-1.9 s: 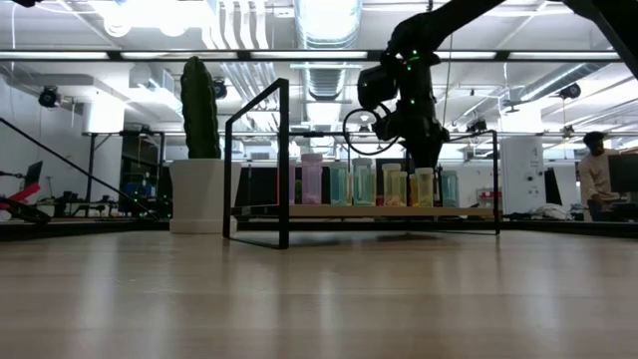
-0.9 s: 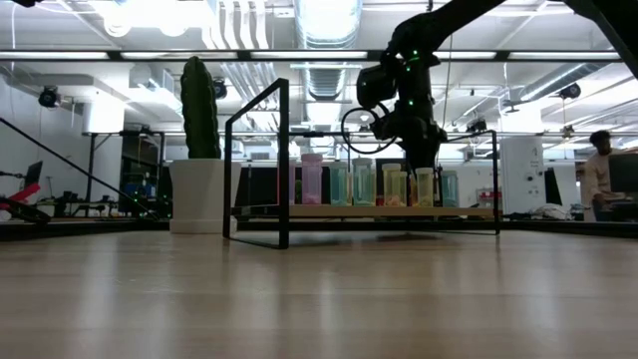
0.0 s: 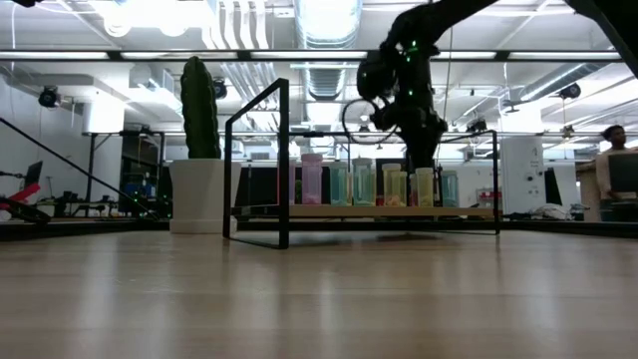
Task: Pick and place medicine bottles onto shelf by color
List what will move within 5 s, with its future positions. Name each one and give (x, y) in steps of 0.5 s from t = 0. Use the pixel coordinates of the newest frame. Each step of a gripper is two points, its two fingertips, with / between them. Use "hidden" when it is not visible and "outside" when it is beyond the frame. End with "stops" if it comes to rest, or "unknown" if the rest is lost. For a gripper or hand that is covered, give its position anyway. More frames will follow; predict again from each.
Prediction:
robot's right gripper: (421, 171)/(427, 171) (383, 99)/(385, 103) (390, 42)/(385, 50) (392, 52)/(388, 60) (346, 7)/(342, 17) outside outside outside outside outside outside

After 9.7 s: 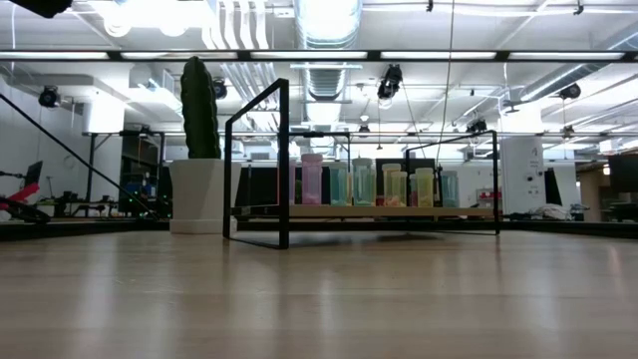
orange pill bottle with white cap: hidden hidden (442, 122) (449, 216) (439, 231) (428, 230) (428, 230) (412, 232) (392, 232) (395, 230) (376, 67)
robot's left gripper: outside outside outside outside outside (283, 17)/outside (366, 84)/(394, 73) (380, 174)/(418, 185) (363, 214)/(390, 239) (369, 219)/(383, 232) (349, 80)/(365, 86)
robot's right gripper: outside outside/(622, 76) (444, 118)/(422, 109) (445, 228)/(416, 209) (448, 242)/(409, 217) (465, 163)/(442, 154) (470, 202)/(466, 200) (457, 229)/(457, 229) (442, 238)/(442, 238) (460, 176)/(460, 176) outside

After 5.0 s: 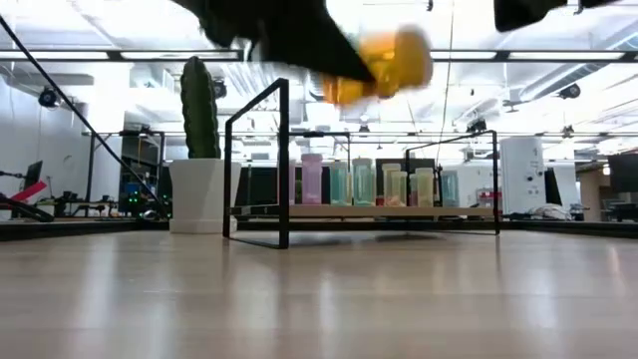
orange pill bottle with white cap: (376, 67) hidden hidden hidden hidden (403, 38) (392, 26) (385, 71) (433, 112) (450, 112) (449, 98)
robot's left gripper: (349, 80)/(365, 86) outside outside outside outside outside outside outside outside outside outside
robot's right gripper: outside outside outside outside outside outside outside/(400, 11) (369, 43)/(376, 49) (419, 96)/(429, 99) (442, 106)/(453, 108) (438, 90)/(449, 95)

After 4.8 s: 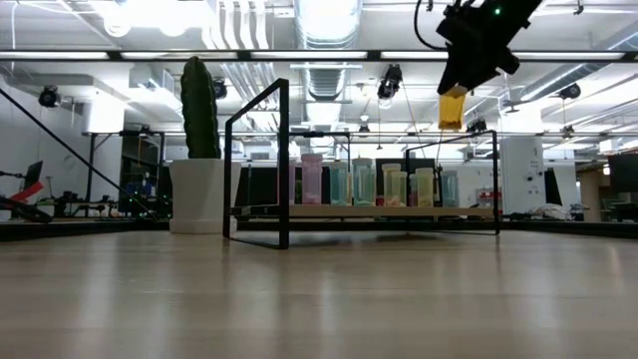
orange pill bottle with white cap: (453, 107) (444, 84) (441, 72) (442, 74) (443, 78) (450, 89) (457, 99) (466, 116) (476, 143) (479, 164) (473, 175)
robot's left gripper: outside outside outside outside outside outside (193, 4)/(193, 4) (201, 12)/(201, 12) (203, 7)/(203, 7) stops
robot's right gripper: (440, 94)/(452, 98) (431, 71)/(441, 78) (432, 52)/(438, 63) (434, 56)/(439, 65) (428, 52)/(432, 61) (423, 51)/(427, 60) (437, 71)/(443, 79) (452, 99)/(463, 101) (459, 128)/(473, 127) (471, 149)/(486, 147) (463, 158)/(479, 157)

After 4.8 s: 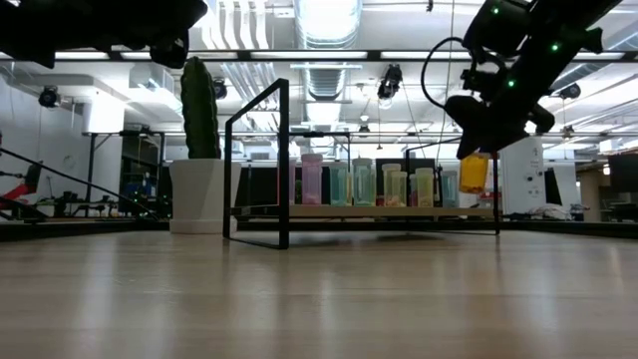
orange pill bottle with white cap: (474, 173) (472, 178) (470, 183) (469, 187) stops
robot's left gripper: (204, 5)/(204, 5) (204, 4)/(204, 4) (205, 1)/(205, 1) outside outside outside outside outside outside outside outside
robot's right gripper: (462, 156)/(478, 155) (463, 168)/(479, 165) (455, 173)/(473, 169) (454, 168)/(474, 163) (465, 136)/(472, 137) (483, 163)/(483, 163) (478, 175)/(478, 175) (479, 175)/(479, 175) (470, 169)/(470, 169) (424, 109)/(424, 109) (433, 137)/(438, 138)

